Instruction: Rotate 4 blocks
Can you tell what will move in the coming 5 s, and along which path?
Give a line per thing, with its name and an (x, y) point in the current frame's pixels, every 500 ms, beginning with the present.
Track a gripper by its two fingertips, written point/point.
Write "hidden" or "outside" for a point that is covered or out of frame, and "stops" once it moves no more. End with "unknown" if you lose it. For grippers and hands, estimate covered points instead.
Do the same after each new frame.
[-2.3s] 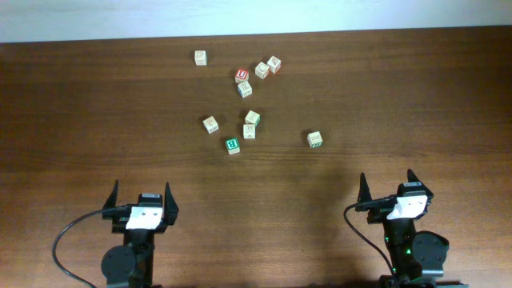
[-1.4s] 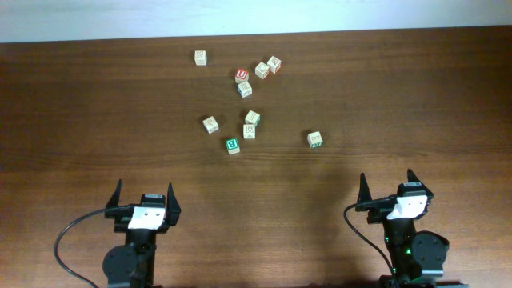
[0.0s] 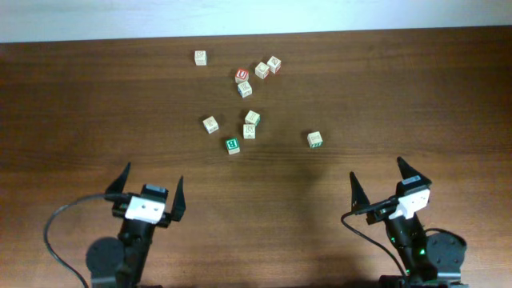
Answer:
wooden block with green side marking: (314, 139) (314, 139) (314, 139) (314, 139) (314, 139) (315, 140) (313, 145) (300, 159) (292, 166) stops
robot's left gripper: (131, 163)/(178, 175) (136, 133)/(179, 147) (171, 132)/(205, 145) (154, 131)/(191, 131) (143, 131)/(181, 127) (141, 131)/(182, 127) (141, 131)/(182, 127) (142, 131)/(182, 127) (142, 130)/(183, 127) (139, 130)/(180, 125) (136, 127)/(177, 121)
robot's right gripper: (353, 172)/(396, 158) (345, 144)/(382, 130) (333, 132)/(363, 132) (298, 127)/(326, 123) (304, 139)/(322, 136) (306, 136)/(320, 134) (310, 139)/(318, 138) (293, 159)/(301, 159) (277, 141)/(293, 140) (240, 128)/(257, 128) (241, 130)/(253, 130)

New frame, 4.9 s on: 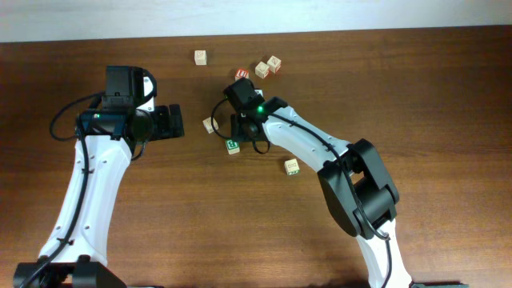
pale wooden picture block: hidden hidden (266, 169) (269, 169) (272, 170) (275, 171) stops
green letter B block: (232, 146) (232, 146) (232, 146) (233, 147) (234, 147) (241, 154) (256, 168) (258, 171) stops
robot's left gripper: (136, 127)/(177, 121) (136, 127)/(177, 121) (137, 129)/(177, 123) (137, 129)/(177, 123) (116, 131)/(158, 122) (121, 132)/(162, 122) (134, 132)/(174, 125) (113, 123)/(153, 110) (92, 131)/(129, 110) (93, 133)/(130, 112) (96, 133)/(133, 112)
robot's right gripper: (238, 131)/(253, 130) (248, 143)/(257, 143) (261, 170)/(272, 169) (261, 157)/(280, 155) (225, 145)/(243, 141) (242, 164)/(253, 162) (247, 175)/(267, 172) (205, 111)/(226, 106) (201, 125)/(215, 117) (208, 133)/(218, 129) (233, 171)/(243, 169)

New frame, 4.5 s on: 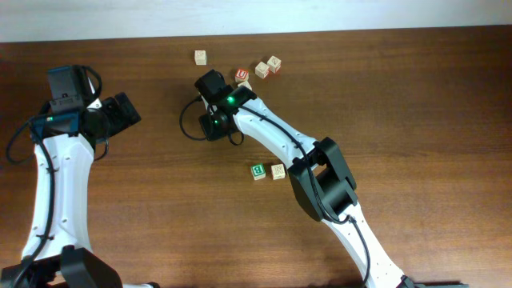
wooden block with green side marking: hidden hidden hidden (292, 166) (292, 166) (292, 167) (291, 167) (287, 169) (283, 169) (294, 163) (306, 164)
pale wooden letter block: hidden hidden (239, 178) (239, 178) (239, 178) (239, 178) (240, 178) (246, 174) (248, 171) stops
robot's left gripper: (93, 133)/(130, 112) (96, 133)/(133, 112) (104, 131)/(141, 111) (183, 123)/(199, 120) (202, 142)/(202, 142) (225, 182)/(225, 182) (232, 180)/(232, 180) (241, 168)/(241, 168) (239, 170)/(240, 169) (218, 178)/(236, 168) (176, 123)/(181, 121)
robot's right gripper: (208, 133)/(218, 129) (233, 171)/(243, 169) (223, 164)/(241, 159) (335, 91)/(343, 90) (308, 160)/(308, 160) (306, 162)/(306, 162) (299, 170)/(300, 170) (290, 172)/(290, 172) (290, 176)/(296, 177) (289, 162)/(304, 162) (317, 155)/(322, 156)

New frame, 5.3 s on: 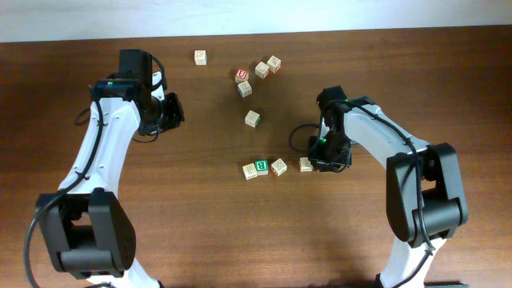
wooden block with green side marking: (306, 164) (293, 162) (286, 161) (288, 167) stops
robot's left gripper: (175, 123)/(178, 121) (175, 123)/(179, 121) (174, 123)/(179, 121) (174, 123)/(179, 121) (174, 123)/(179, 121) (174, 126)/(179, 124) (174, 128)/(179, 126) (160, 126)/(167, 124) (159, 127)/(167, 124) (168, 132)/(170, 131) (221, 168)/(221, 168)
robot's right gripper: (314, 169)/(319, 170) (294, 169)/(299, 169) (286, 146)/(291, 145) (278, 157)/(282, 156) (269, 133)/(273, 132) (253, 155)/(255, 155) (257, 161)/(260, 161) (238, 158)/(241, 157) (245, 167)/(248, 166) (269, 142)/(274, 141) (302, 166)/(305, 166)

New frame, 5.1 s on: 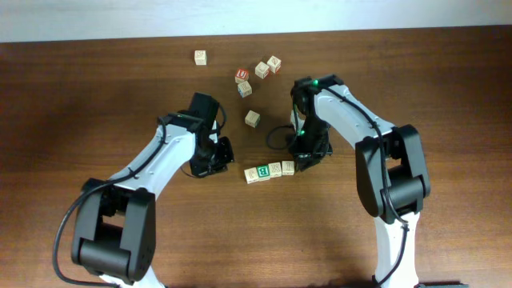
robot's left gripper: (226, 168)/(226, 168) (238, 176)/(238, 176) (241, 178)/(241, 178) (239, 176)/(240, 176) (226, 177)/(242, 172) (217, 175)/(243, 165) (214, 177)/(245, 165) (219, 176)/(236, 169) (184, 148)/(210, 142) (179, 119)/(207, 115) (153, 93)/(172, 86)
robot's right gripper: (297, 170)/(300, 169) (291, 170)/(294, 170) (290, 169)/(293, 169) (288, 171)/(291, 171) (290, 174)/(297, 173) (293, 170)/(306, 170) (294, 168)/(311, 168) (296, 168)/(313, 168) (301, 162)/(320, 162) (335, 124)/(357, 127) (281, 132)/(293, 132)

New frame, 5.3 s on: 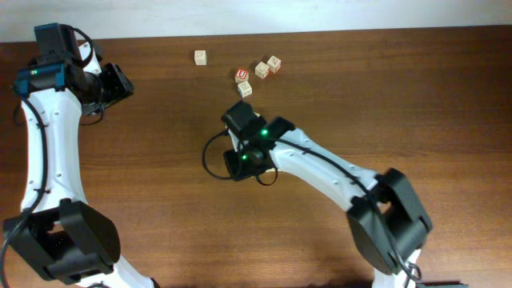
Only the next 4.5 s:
robot's left gripper: (115, 97)/(133, 87) (115, 98)/(134, 87) (115, 98)/(134, 87) (115, 98)/(134, 87) (115, 100)/(134, 89) (153, 100)/(174, 92) (165, 101)/(186, 95) (166, 97)/(186, 91) stops
robot's right gripper: (232, 172)/(241, 169) (241, 179)/(249, 176) (225, 170)/(231, 166) (238, 167)/(243, 164) (234, 141)/(247, 135) (335, 117)/(352, 117) (318, 150)/(355, 150) stops

